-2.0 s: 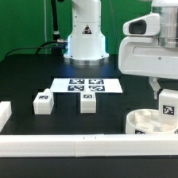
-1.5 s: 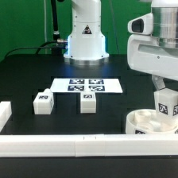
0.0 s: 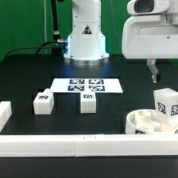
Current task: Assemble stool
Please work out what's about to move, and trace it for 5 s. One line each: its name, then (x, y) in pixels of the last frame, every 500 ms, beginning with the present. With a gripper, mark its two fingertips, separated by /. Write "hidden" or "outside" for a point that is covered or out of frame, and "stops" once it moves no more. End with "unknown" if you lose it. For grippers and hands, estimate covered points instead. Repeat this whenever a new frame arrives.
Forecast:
gripper: (162, 81)/outside (164, 82)/outside (172, 85)/outside (176, 88)/outside outside/(168, 81) outside/(160, 88) outside/(159, 92) (174, 101)/(163, 95) (167, 100)/(169, 94) (165, 99)/(172, 95) (162, 98)/outside

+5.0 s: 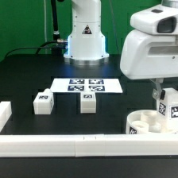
round white stool seat: (153, 125) (153, 125) (152, 125) (152, 124) (151, 123) (151, 121) (150, 120) (150, 123) stops
white stool leg with tags: (169, 108) (169, 108) (170, 108) (170, 109) (170, 110) (171, 111) (171, 112) (170, 110) stops
gripper: (162, 98)/outside (163, 97)/outside (166, 96)/outside (170, 95)/outside outside outside outside outside outside (131, 53)/(146, 50) (114, 53)/(135, 50)

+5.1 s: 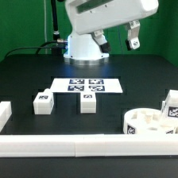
white stool leg with tags: (88, 102) (88, 102) (88, 102) (88, 102) (88, 102) (88, 102) (88, 102) (88, 102) (88, 102) (88, 102) (89, 98)
gripper: (107, 52)/(131, 48) (99, 57)/(129, 53) (94, 65)/(128, 60) (84, 85)/(115, 82) (76, 89)/(107, 85) (75, 95)/(105, 93) (76, 93)/(105, 92) (75, 96)/(103, 95) (72, 99)/(99, 98) (73, 98)/(100, 97) (79, 101)/(95, 100)

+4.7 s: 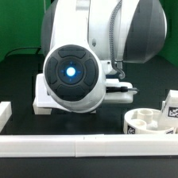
white stool leg with tags: (88, 102) (90, 95) (91, 89) (93, 77) (92, 80) (95, 82) (104, 79) (114, 77) (122, 78) (129, 83) (136, 89)
gripper: (73, 100)/(100, 99) (80, 100)/(94, 100) (85, 83)/(99, 83) (86, 77)/(101, 76) (85, 78)/(101, 76) (83, 83)/(100, 82) (86, 77)/(104, 76) (108, 71)/(127, 71) (110, 73)/(130, 72) (114, 76)/(134, 75) (129, 86)/(147, 85)

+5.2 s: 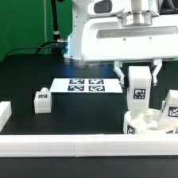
white stool leg with tags: (139, 91) (141, 95) (143, 98) (143, 102) (142, 103) stops
gripper: (129, 86)/(147, 85) (131, 87)/(149, 86) (134, 94)/(152, 94) (132, 98)/(150, 97) (133, 100)/(151, 100) (124, 92)/(160, 91) (122, 76)/(160, 75) (122, 81)/(158, 78) (123, 84)/(158, 80) (119, 90)/(155, 88) (120, 94)/(155, 93)

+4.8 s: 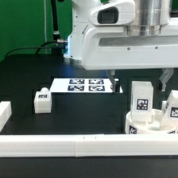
white stool leg with tags: (171, 111) (171, 111) (171, 110) (171, 109) (170, 108) (170, 107) (170, 105) (170, 103) stops
white stool leg with tags: (142, 103) (141, 103) (142, 103) (144, 104) (148, 105) (152, 107) (158, 109) (160, 109) stops
gripper: (120, 91)/(155, 90) (130, 94)/(151, 94) (133, 94)/(152, 94) (136, 94)/(155, 96) (142, 94)/(156, 98) (149, 95)/(156, 100) (161, 98)/(161, 103) (165, 84)/(167, 91) (160, 81)/(174, 85) (146, 82)/outside (145, 84)/outside

